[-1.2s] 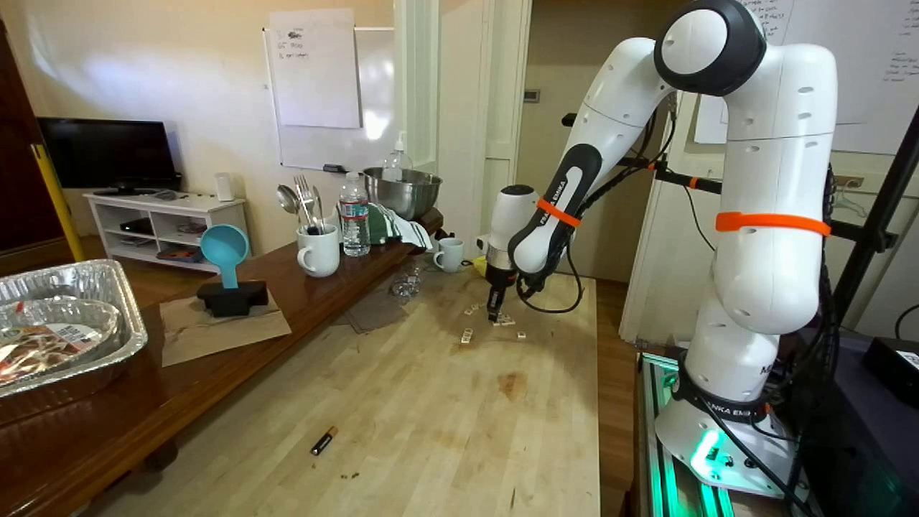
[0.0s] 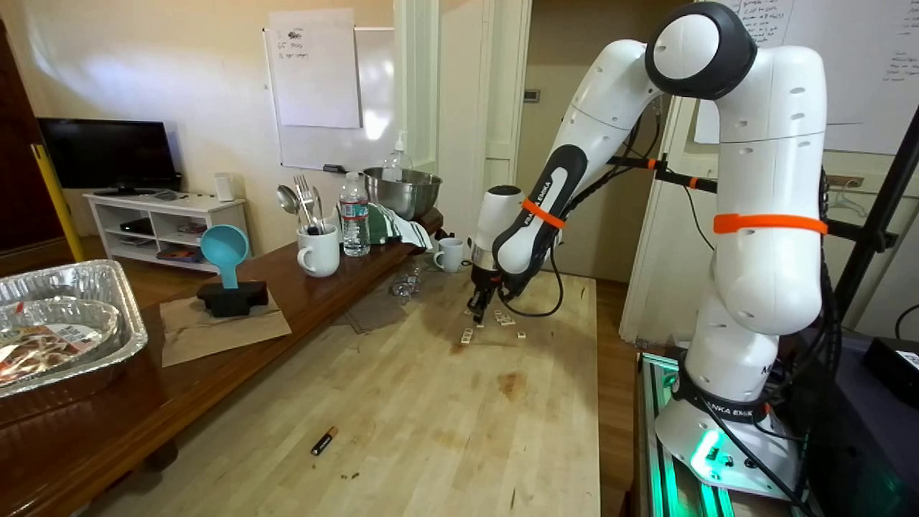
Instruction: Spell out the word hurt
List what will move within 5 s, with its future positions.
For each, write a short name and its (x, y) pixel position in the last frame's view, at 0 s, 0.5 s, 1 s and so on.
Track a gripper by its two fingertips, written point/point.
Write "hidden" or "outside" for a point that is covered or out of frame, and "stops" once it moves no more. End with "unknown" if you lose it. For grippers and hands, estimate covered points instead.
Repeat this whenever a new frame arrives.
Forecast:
gripper: (477, 320)/(477, 321) (471, 321)/(470, 321) (468, 322)/(468, 322) (467, 322)/(467, 323) (466, 323)/(466, 323) (466, 323)/(466, 323) (467, 323)/(466, 323) (467, 323)/(466, 323) (466, 321)/(466, 321) (462, 317)/(462, 318) (464, 317)/(456, 327)

